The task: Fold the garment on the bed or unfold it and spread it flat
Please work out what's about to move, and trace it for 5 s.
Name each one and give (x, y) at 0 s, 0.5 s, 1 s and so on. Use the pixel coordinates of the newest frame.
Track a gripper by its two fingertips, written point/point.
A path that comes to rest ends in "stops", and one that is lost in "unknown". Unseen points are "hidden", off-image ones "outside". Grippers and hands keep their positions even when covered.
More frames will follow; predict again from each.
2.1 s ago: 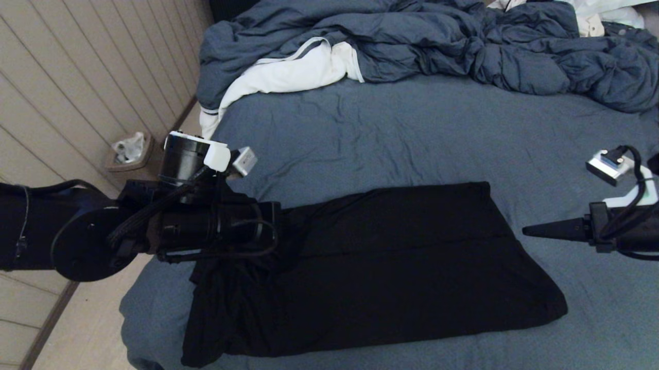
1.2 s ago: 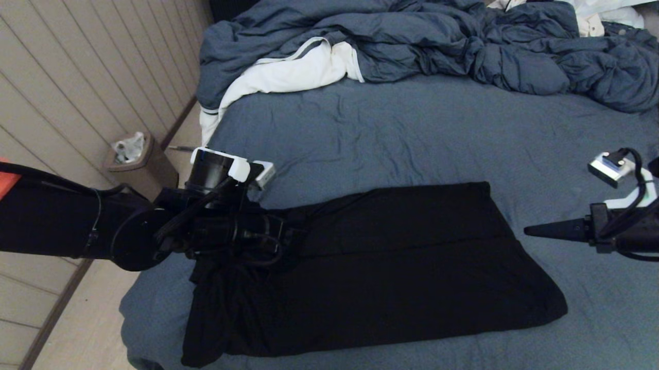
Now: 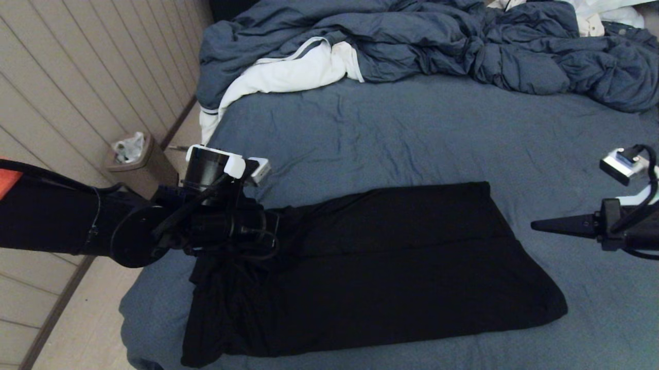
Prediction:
robot's left gripper: (288, 220)/(289, 220) (305, 240)/(306, 241) (315, 262)/(317, 263) (302, 226)/(303, 226) (273, 188)/(274, 188) (300, 204)/(301, 204) (308, 207)/(308, 207) (289, 169)/(290, 169) (300, 191)/(301, 191) (307, 209)/(319, 211) (286, 183)/(320, 184)

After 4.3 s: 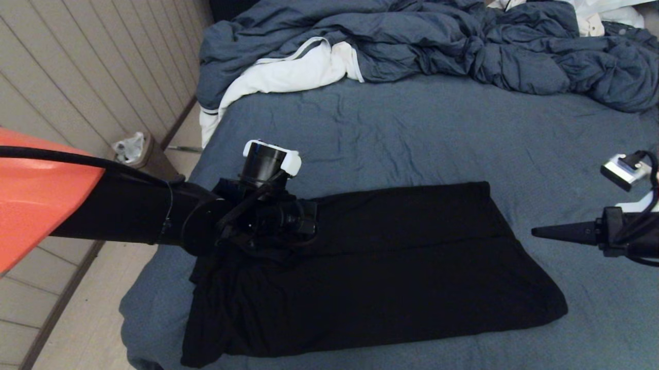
robot's left gripper: (311, 209)/(312, 209) (302, 198)/(328, 200) (254, 187)/(293, 187) (237, 192)/(280, 191) (236, 196)/(282, 194) (240, 202)/(286, 201) (261, 204)/(268, 204) (270, 206)/(271, 206) (302, 243)/(303, 243) (307, 223)/(308, 224) (281, 220)/(282, 221)

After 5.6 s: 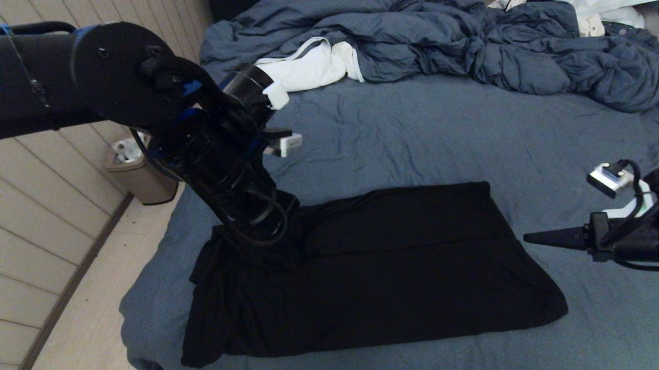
robot's left gripper: (287, 226)/(288, 227) (314, 257)/(315, 258) (341, 246)/(342, 246) (338, 248)/(348, 250) (325, 221)/(364, 225) (282, 251)/(334, 251) (266, 250)/(319, 246) (264, 249)/(315, 243) (266, 248)/(301, 244) (276, 255)/(277, 255) (267, 283)/(268, 283)

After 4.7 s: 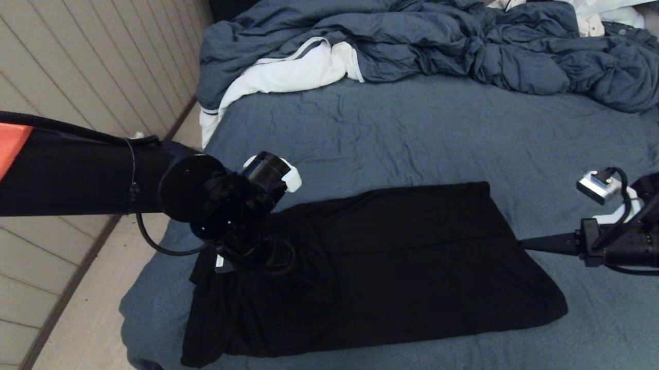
robot's left gripper: (272, 263)/(274, 263) (260, 296)/(261, 296) (269, 320)/(270, 320) (266, 336)/(275, 336) (253, 301)/(300, 299) (233, 230)/(273, 220) (236, 216)/(237, 216) (213, 201)/(214, 200) (103, 200)/(104, 199) (41, 143)/(42, 141) (70, 92)/(70, 90)
robot's right gripper: (524, 244)/(524, 245) (524, 244)/(524, 245) (523, 245)/(524, 245) (523, 245)/(523, 245) (523, 245)/(523, 245) (526, 242)/(526, 243) (530, 237)/(531, 237) (533, 204)/(534, 205) (571, 191)/(571, 192) (605, 167)/(606, 169) (583, 143)/(583, 145)

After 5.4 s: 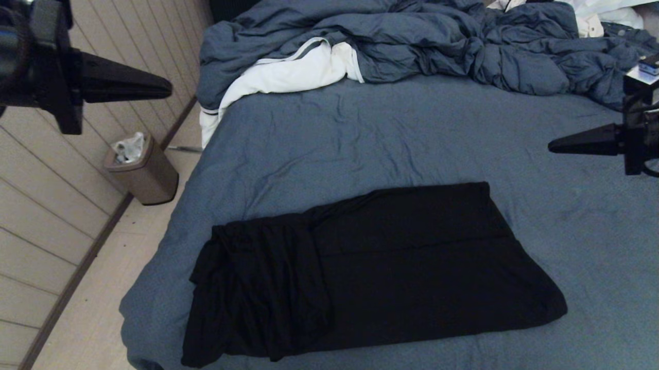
robot's left gripper: (174, 91)/(174, 89) (229, 146)/(229, 146) (224, 169)/(225, 169) (203, 164)/(204, 163) (202, 174)/(203, 174) (203, 177)/(204, 176) (203, 178)/(204, 178) (203, 179)/(204, 178) (204, 179)/(204, 178) (203, 179)/(204, 179) (209, 184)/(210, 184)
robot's right gripper: (554, 147)/(555, 148) (533, 159)/(534, 159) (521, 197)/(522, 198) (498, 194)/(513, 198) (479, 185)/(502, 191) (466, 181)/(491, 187) (464, 183)/(490, 189) (465, 185)/(492, 190) (461, 185)/(489, 190) (470, 186)/(481, 187) (478, 185)/(479, 185)

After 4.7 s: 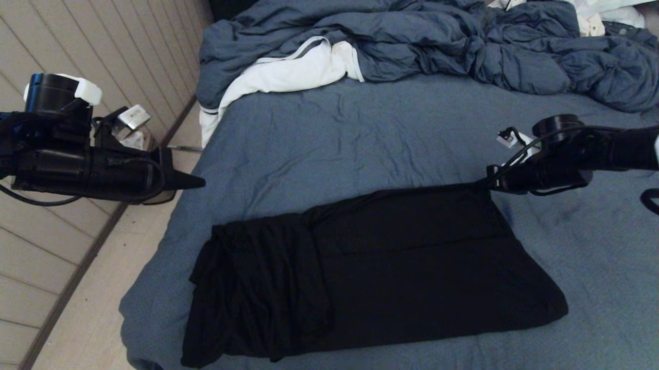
robot's left gripper: (204, 182)/(205, 182) (229, 190)/(229, 189) (252, 216)/(253, 216) (243, 223)/(265, 214) (240, 229)/(271, 218) (242, 234)/(277, 226) (243, 238)/(281, 231) (237, 230)/(279, 232) (247, 233)/(277, 236) (262, 230)/(263, 230) (266, 215)/(267, 215)

